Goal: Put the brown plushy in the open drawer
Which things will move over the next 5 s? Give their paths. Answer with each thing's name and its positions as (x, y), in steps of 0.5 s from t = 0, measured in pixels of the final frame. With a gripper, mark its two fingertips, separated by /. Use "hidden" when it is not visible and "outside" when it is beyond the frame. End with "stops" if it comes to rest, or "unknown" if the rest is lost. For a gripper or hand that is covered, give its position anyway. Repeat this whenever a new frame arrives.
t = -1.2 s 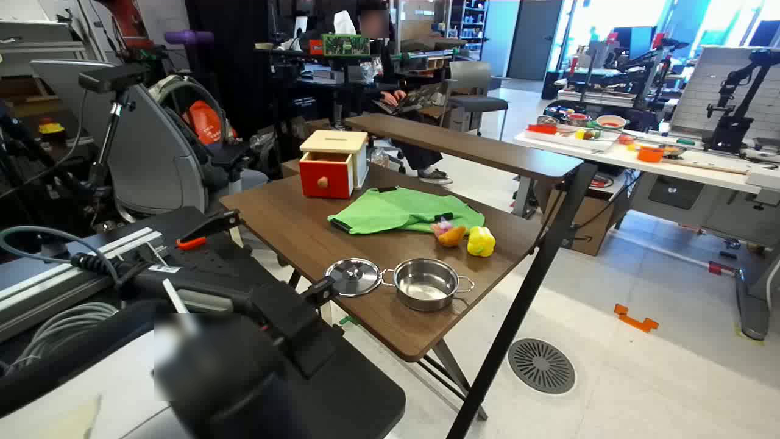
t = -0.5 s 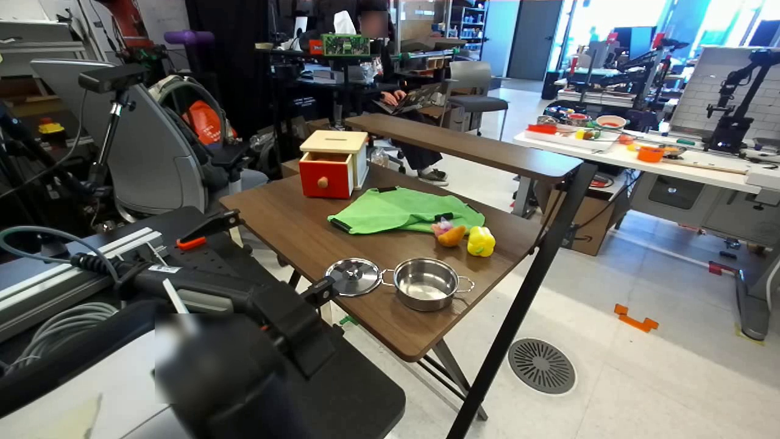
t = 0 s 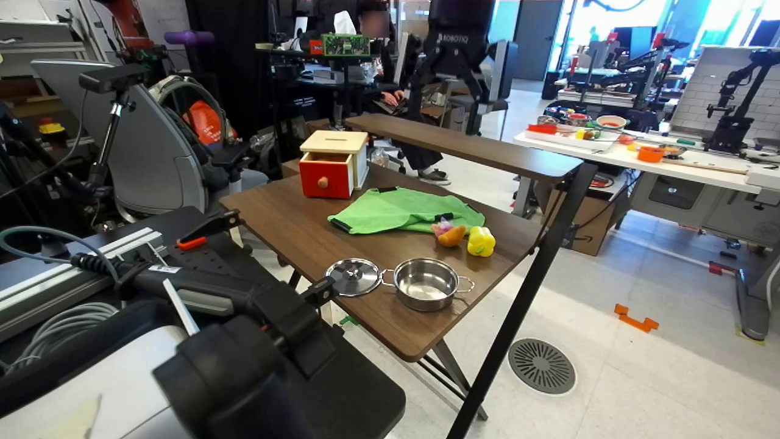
brown plush toy: (448, 233) (448, 233) (448, 233) (448, 233) (448, 233) (448, 233) (448, 233) (448, 233) (451, 231) (450, 217) (441, 176)
gripper: (471, 134)/(416, 121) (455, 197)/(410, 181) (456, 203)/(411, 186) (454, 225)/(411, 206) (462, 239)/(423, 221) (469, 245)/(432, 226) (470, 239)/(434, 222) (465, 238)/(429, 222) (457, 245)/(436, 235) (464, 234)/(457, 230) (464, 189)/(458, 187)

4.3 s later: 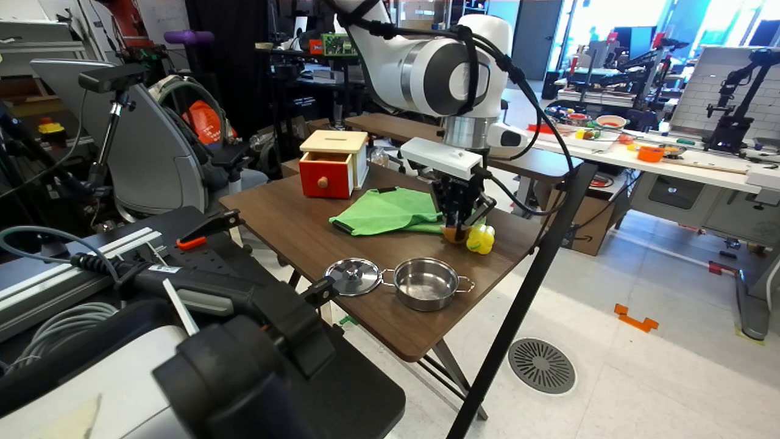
brown plush toy: (453, 230) (444, 190) (435, 149) (392, 141) (366, 138) (353, 141) (350, 140) (340, 143) (336, 150) (336, 155) (334, 157)
gripper: (459, 240)/(450, 236) (468, 207)/(462, 205) (440, 157)/(434, 156) (398, 145)/(392, 144) (373, 145)/(367, 144) (360, 147)/(354, 146) (357, 146)/(351, 145) (344, 146)/(338, 146) (344, 156)/(338, 155) stops

